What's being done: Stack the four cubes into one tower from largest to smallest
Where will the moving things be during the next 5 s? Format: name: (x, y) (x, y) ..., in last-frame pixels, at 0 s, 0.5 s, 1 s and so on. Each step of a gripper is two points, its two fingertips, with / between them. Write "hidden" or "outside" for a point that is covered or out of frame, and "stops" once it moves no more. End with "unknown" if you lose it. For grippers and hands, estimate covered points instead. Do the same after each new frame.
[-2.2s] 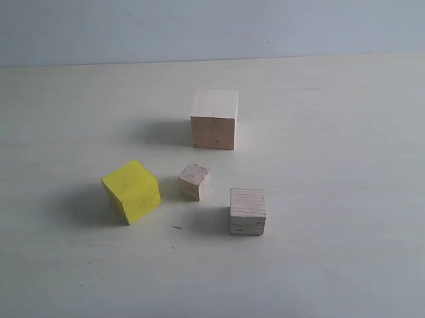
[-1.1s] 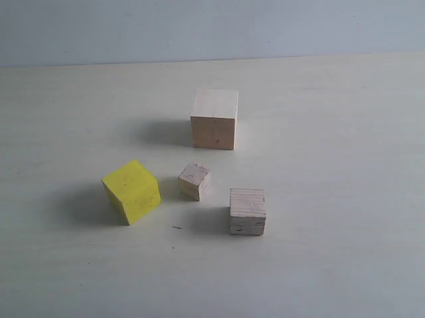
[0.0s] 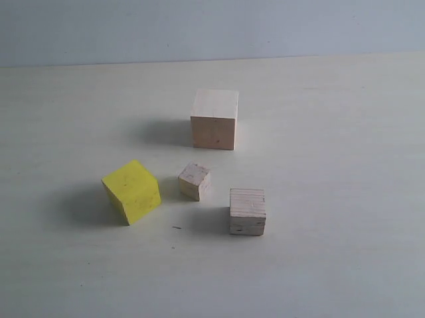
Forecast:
large wooden cube: (214, 119) (214, 119) (214, 119) (214, 119) (213, 118) (212, 117) (205, 122) (188, 131) (176, 139) stops
robot's left gripper: outside (81, 81)/(81, 81) (145, 61)/(159, 62) (191, 66)/(219, 67) (192, 84)/(219, 85) (200, 74)/(228, 72) (208, 91)/(229, 90) (194, 107)/(217, 108) (176, 107)/(199, 110) (167, 74)/(190, 77) (119, 133)/(142, 133)
robot's right gripper: outside (317, 54)/(318, 54) (312, 70)/(312, 70) (316, 98)/(316, 98) (316, 101)/(316, 101) (316, 101)/(316, 101) (317, 105)/(318, 105) (319, 110)/(319, 110) (321, 114)/(321, 114) stops

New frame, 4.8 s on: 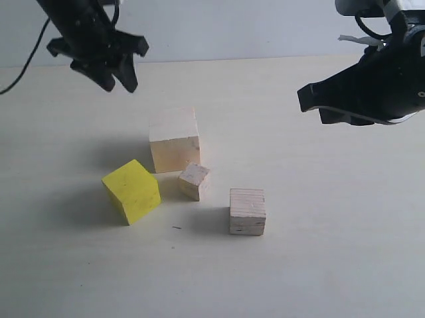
large wooden cube: (174, 140) (174, 140) (185, 140) (191, 138) stops
yellow cube: (131, 191) (131, 191) (131, 191) (131, 191) (131, 191) (131, 191) (131, 191) (131, 191) (136, 175) (142, 150) (148, 126)
robot's left gripper: (115, 82)/(139, 83) (124, 137)/(146, 137) (139, 137)/(160, 136) (147, 132)/(169, 132) (135, 131)/(157, 132) (109, 97)/(140, 109) (111, 149)/(137, 172) (123, 153)/(149, 182) (122, 178)/(148, 206) (106, 203)/(122, 225) (127, 135)/(155, 148)

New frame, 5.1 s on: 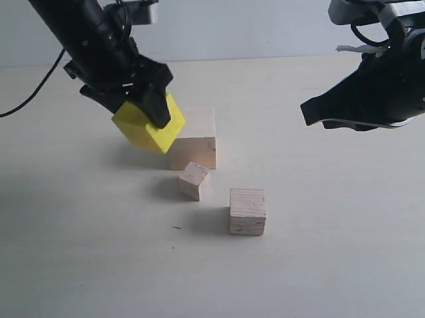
yellow cube: (149, 121) (167, 98) (185, 85) (188, 100) (195, 91) (191, 86) (188, 83) (187, 85) (186, 87) (186, 93) (187, 103)
robot's left gripper: (132, 119)/(167, 125) (148, 99)/(191, 95) (167, 88)/(209, 81) (170, 104)/(211, 97) (177, 95)/(216, 87) (170, 70)/(212, 64) (178, 71)/(202, 91) (182, 65)/(189, 96) (166, 79)/(206, 81) (169, 105)/(209, 98) (169, 107)/(209, 101)
robot's right gripper: (325, 120)/(325, 120) (323, 120)/(323, 120) (321, 121)/(321, 121) (375, 76)/(375, 76) (382, 75)/(382, 75) stops

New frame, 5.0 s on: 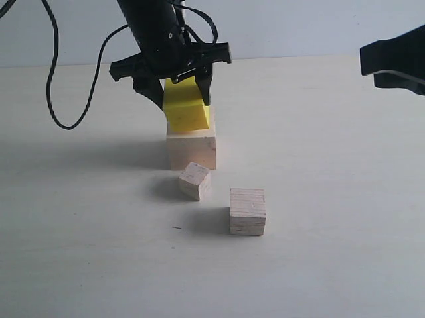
robot's left gripper: (169, 107)/(209, 101) (167, 107)/(211, 101) (167, 106)/(211, 103) (167, 105)/(211, 103) (163, 77)/(209, 73) (164, 3)/(165, 3) (58, 31)/(59, 32) (33, 142)/(34, 142) (28, 173)/(29, 173) (24, 191)/(25, 191) (24, 192)/(25, 192)
robot's right gripper: (379, 76)/(379, 76) (379, 76)/(379, 76) (379, 76)/(379, 76) (379, 76)/(379, 76) (379, 77)/(379, 77) (372, 81)/(372, 81) (308, 96)/(308, 96) (290, 94)/(291, 94) (254, 166)/(274, 147) (242, 217)/(239, 181) (244, 214)/(245, 173)

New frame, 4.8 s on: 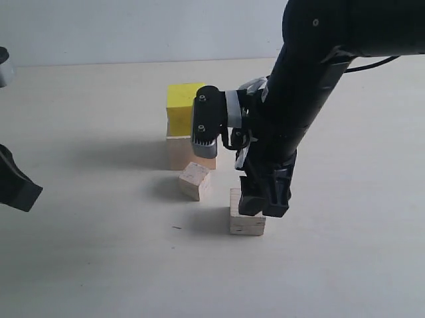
medium wooden cube: (248, 211) (249, 207) (251, 181) (230, 140) (209, 98) (192, 65) (190, 67) (189, 64) (181, 47) (178, 65) (184, 66)
robot's right gripper: (244, 214)/(241, 171) (247, 223)/(246, 183) (256, 191)/(259, 158) (202, 66)/(228, 44) (173, 66)/(209, 57) (184, 74)/(203, 49) (208, 80)/(209, 51) (183, 70)/(206, 51) (153, 41)/(194, 36) (156, 69)/(195, 69) (164, 65)/(202, 64)

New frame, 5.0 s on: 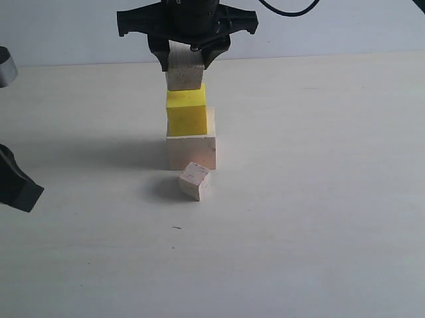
medium wooden cube: (185, 66) (184, 72) (183, 69) (179, 55) (181, 52) (182, 61) (186, 62) (197, 40) (208, 19) (208, 20) (200, 74)
robot's left gripper: (26, 192)/(27, 193) (24, 196)/(25, 197) (23, 198)/(24, 199) (23, 198)/(24, 199) (23, 198)/(24, 199) (22, 200)/(23, 200) (22, 200)/(23, 200) (21, 201)/(22, 202) (21, 202)/(22, 202) (26, 195)/(27, 195) (26, 194)/(27, 195)
robot's right gripper: (164, 65)/(202, 65) (164, 72)/(202, 72) (162, 73)/(199, 74) (156, 36)/(198, 39) (162, 55)/(201, 57) (162, 64)/(201, 65) (161, 73)/(199, 74) (160, 69)/(198, 70) (179, 37)/(218, 36) (188, 16)/(230, 19) (177, 79)/(216, 81)

